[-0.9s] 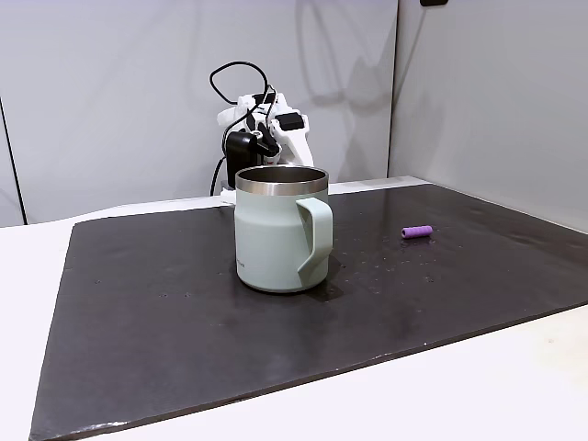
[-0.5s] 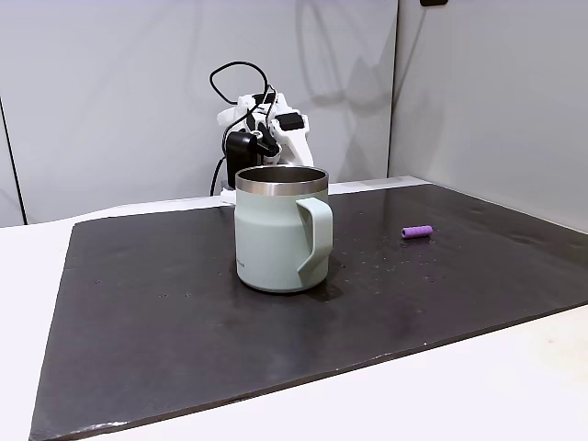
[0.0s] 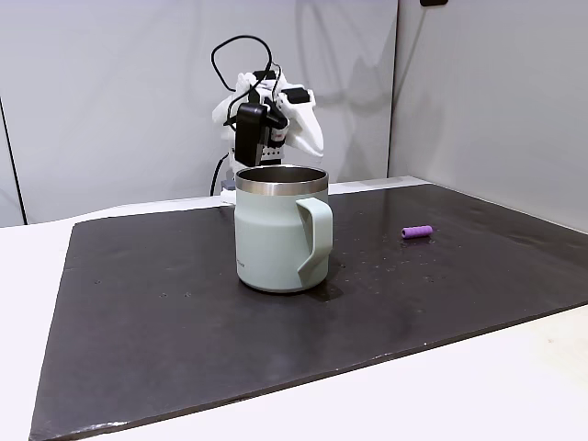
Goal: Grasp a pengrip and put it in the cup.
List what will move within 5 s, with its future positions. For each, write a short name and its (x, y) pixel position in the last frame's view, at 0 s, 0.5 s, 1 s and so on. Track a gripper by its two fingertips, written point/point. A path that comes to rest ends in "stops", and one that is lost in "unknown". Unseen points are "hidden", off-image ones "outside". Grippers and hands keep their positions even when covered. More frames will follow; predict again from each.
purple pen grip: (416, 232) (416, 232) (416, 232) (416, 232) (416, 232) (416, 232) (416, 231) (414, 227) (431, 120) (382, 103) (321, 94)
white robot gripper: (322, 156)/(318, 156) (350, 104)/(346, 104) (394, 125)/(389, 123) (405, 171)/(396, 167) (420, 204)/(407, 199) (422, 232)/(408, 222) (420, 240)/(411, 230) (417, 232)/(413, 226) (436, 122)/(429, 118) (387, 105)/(380, 101) (325, 97)/(320, 93)

